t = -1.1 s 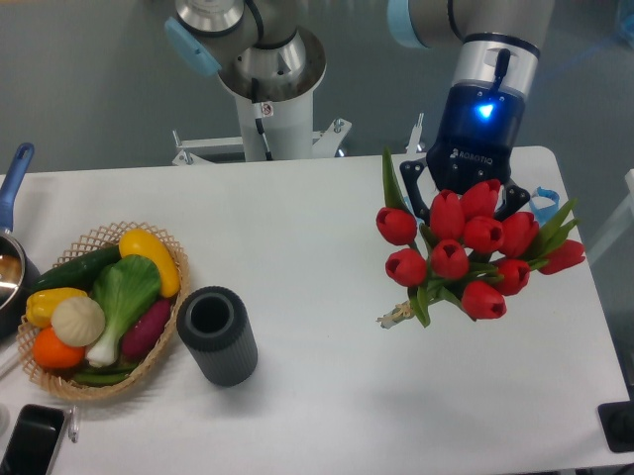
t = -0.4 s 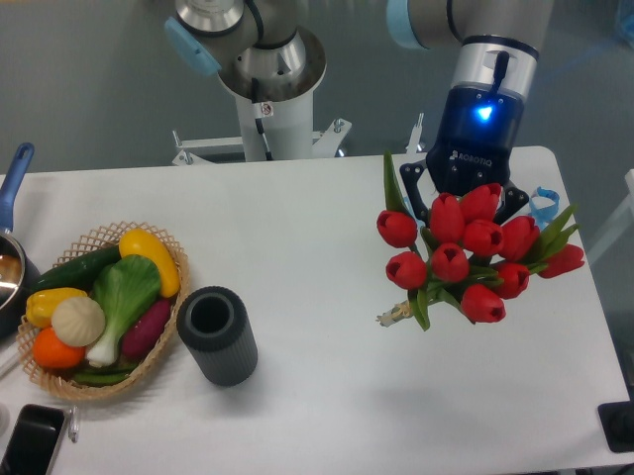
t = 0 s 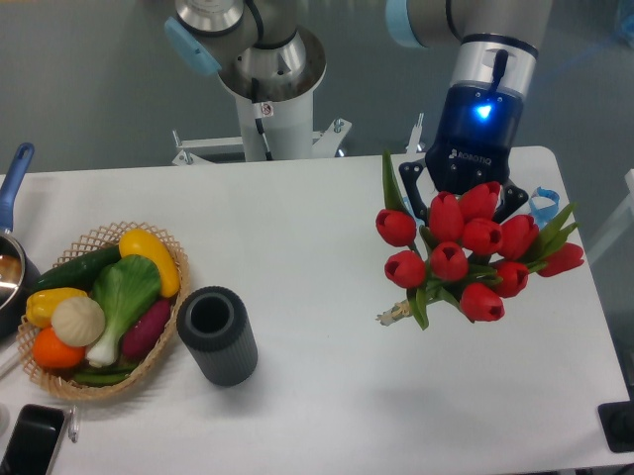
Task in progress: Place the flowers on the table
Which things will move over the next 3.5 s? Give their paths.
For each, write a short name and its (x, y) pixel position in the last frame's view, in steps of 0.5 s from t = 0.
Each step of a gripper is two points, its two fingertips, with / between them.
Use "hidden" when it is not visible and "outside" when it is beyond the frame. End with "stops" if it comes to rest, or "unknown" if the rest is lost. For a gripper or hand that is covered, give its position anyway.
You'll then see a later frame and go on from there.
red tulip bouquet: (468, 254) (447, 258) (421, 281) (401, 304) (380, 326) (366, 345) (363, 352) (369, 358)
gripper: (447, 268)/(428, 263) (431, 267)/(412, 262) (421, 282)/(404, 278) (405, 289)/(391, 284) (393, 302)/(382, 296) (386, 324)/(376, 317) (380, 333)/(367, 323) (439, 338)/(387, 314)

